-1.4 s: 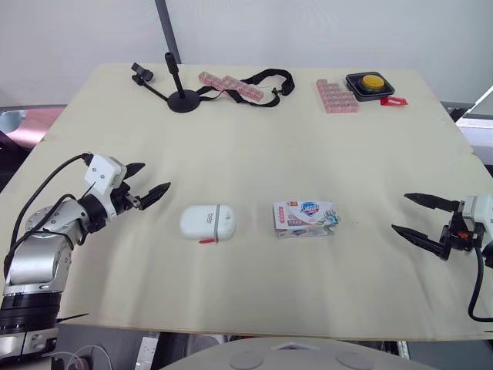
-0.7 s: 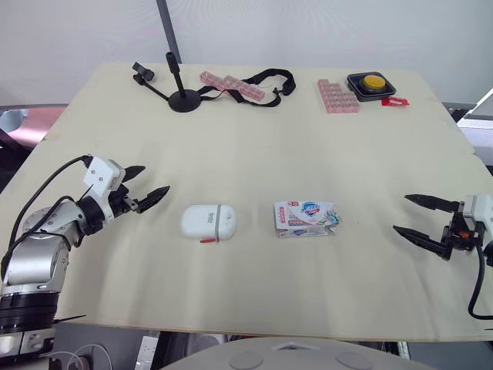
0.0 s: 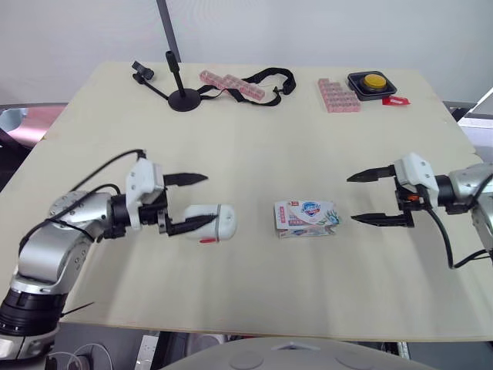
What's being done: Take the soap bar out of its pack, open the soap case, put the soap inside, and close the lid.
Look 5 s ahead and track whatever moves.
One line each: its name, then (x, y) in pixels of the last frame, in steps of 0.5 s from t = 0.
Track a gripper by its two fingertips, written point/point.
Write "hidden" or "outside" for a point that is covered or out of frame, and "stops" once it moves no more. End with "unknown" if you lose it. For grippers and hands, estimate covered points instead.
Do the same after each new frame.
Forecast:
left gripper: (209, 178)/(218, 215) (204, 192)/(213, 231) (200, 206)/(209, 246) (204, 214)/(213, 256) (208, 217)/(218, 259) (209, 216)/(219, 259) stops
right gripper: (346, 180)/(350, 217) (336, 188)/(341, 224) (325, 196)/(331, 230) (319, 199)/(325, 233) (318, 200)/(322, 231) (320, 200)/(321, 229) (321, 201)/(320, 227) (321, 199)/(320, 223) (323, 201)/(322, 220) (326, 202)/(325, 215) (332, 190)/(331, 202)

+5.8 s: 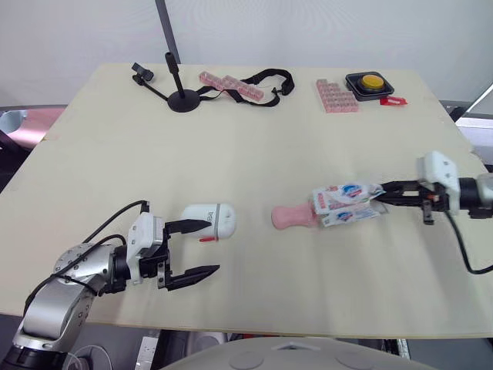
printed cardboard soap pack: (347, 203) (376, 192) (405, 181) (425, 175) (430, 177) stops
left gripper: (212, 224)/(220, 266) (212, 223)/(220, 266) (213, 223)/(220, 265) (214, 223)/(221, 267) (216, 225)/(223, 271) (216, 226)/(222, 271) (209, 221)/(216, 263) (192, 205)/(198, 243) (191, 200)/(193, 236) (202, 204)/(199, 239) (206, 204)/(203, 240)
right gripper: (377, 187)/(374, 198) (398, 186)/(395, 195) (420, 185)/(416, 192) (440, 187)/(428, 192) (459, 191)/(426, 197) (441, 170)/(410, 190) (378, 200)/(371, 238) (344, 224)/(348, 267) (340, 218)/(342, 259) (339, 214)/(339, 254) (338, 212)/(337, 251)

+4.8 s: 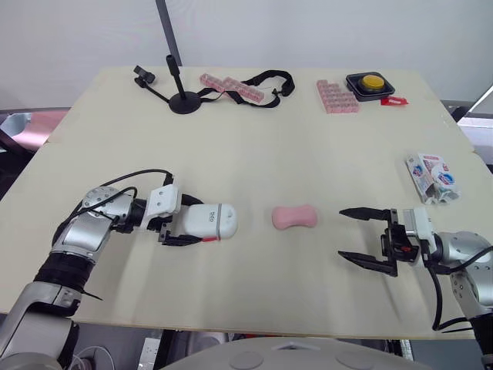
printed cardboard soap pack: (432, 178) (432, 178) (432, 178) (433, 179) (438, 181) (442, 184) (442, 184) (443, 184) (446, 186) stops
white soap case body: (202, 221) (203, 220) (204, 219) (215, 212) (252, 201) (257, 199) stops
white soap case lid: (229, 221) (229, 220) (231, 219) (242, 212) (283, 201) (289, 199) (289, 198) (293, 197) (322, 198) (376, 195) (383, 193)
left gripper: (205, 204)/(203, 240) (206, 204)/(203, 240) (207, 204)/(206, 237) (218, 195)/(218, 231) (255, 181)/(256, 222) (260, 179)/(261, 220) (260, 177)/(262, 219) (260, 177)/(263, 218) (259, 177)/(261, 218) stops
right gripper: (338, 212)/(337, 251) (338, 212)/(337, 251) (340, 211)/(338, 250) (334, 206)/(330, 237) (295, 188)/(287, 201) (286, 192)/(277, 201) (283, 194)/(278, 199) (287, 194)/(283, 198) (318, 196)/(312, 202) (375, 192)/(366, 203) (383, 190)/(374, 202)

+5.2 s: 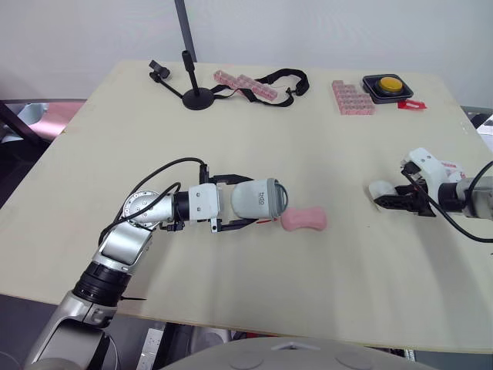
printed cardboard soap pack: (448, 185) (448, 185) (448, 185) (442, 182) (435, 179) stops
white soap case body: (256, 199) (256, 199) (250, 198) (242, 205) (233, 215) (232, 221) (230, 228) (225, 231) (215, 230) (211, 231) (209, 234)
white soap case lid: (382, 192) (382, 192) (381, 193) (377, 191) (371, 189) stops
grey ribbed soap tray: (262, 199) (262, 199) (256, 198) (248, 206) (240, 217) (247, 227) (254, 238) (259, 246) (260, 249) stops
left gripper: (257, 180)/(258, 220) (257, 181)/(258, 220) (248, 182)/(254, 218) (241, 189)/(243, 225) (234, 198)/(230, 234) (232, 205)/(227, 240) (231, 211)/(223, 245) (226, 215)/(217, 248) (217, 213)/(208, 247) (213, 214)/(204, 248) (212, 216)/(201, 252)
right gripper: (383, 190)/(374, 201) (391, 186)/(373, 199) (389, 173)/(375, 198) (365, 191)/(360, 227) (337, 216)/(340, 262) stops

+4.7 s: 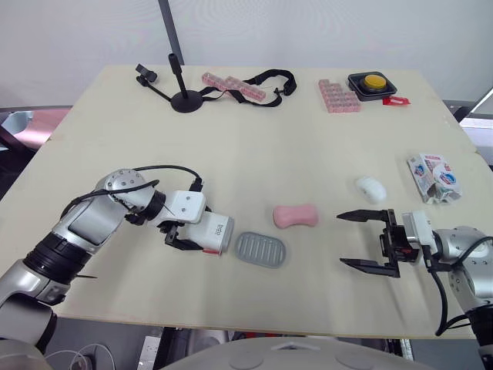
pink soap bar: (296, 216) (296, 216) (296, 216) (296, 216) (296, 216) (296, 216) (295, 216) (290, 218) (278, 222) (267, 227) (263, 234)
left gripper: (213, 214)/(203, 248) (212, 217)/(200, 254) (203, 215)/(193, 254) (182, 195)/(185, 234) (179, 218)/(185, 261) (198, 237)/(203, 288) (202, 239)/(208, 289) (205, 237)/(211, 287) (204, 231)/(211, 279) (203, 225)/(210, 271) (203, 223)/(211, 268)
right gripper: (336, 217)/(340, 259) (337, 216)/(340, 259) (335, 213)/(337, 255) (325, 201)/(327, 242) (300, 189)/(302, 228) (286, 195)/(290, 230) (285, 199)/(290, 233) (281, 203)/(285, 235) (272, 209)/(273, 237) (262, 215)/(260, 239) (259, 221)/(256, 248)

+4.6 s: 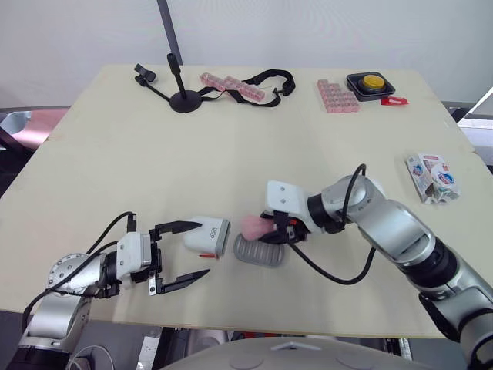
pink soap bar: (264, 227) (262, 235) (261, 243) stops
left gripper: (203, 224)/(210, 270) (204, 223)/(211, 267) (205, 221)/(211, 265) (204, 218)/(206, 261) (202, 215)/(200, 257) (201, 212)/(195, 254) (207, 215)/(196, 256) (214, 219)/(200, 258) (215, 220)/(203, 257) (213, 219)/(202, 255) (211, 217)/(201, 253)
right gripper: (260, 216)/(258, 239) (258, 222)/(255, 250) (256, 228)/(252, 261) (280, 227)/(279, 262) (311, 223)/(312, 261) (342, 219)/(345, 261) (351, 219)/(353, 261) (353, 219)/(354, 260) (353, 218)/(354, 259) (322, 221)/(320, 261) (291, 225)/(286, 264)

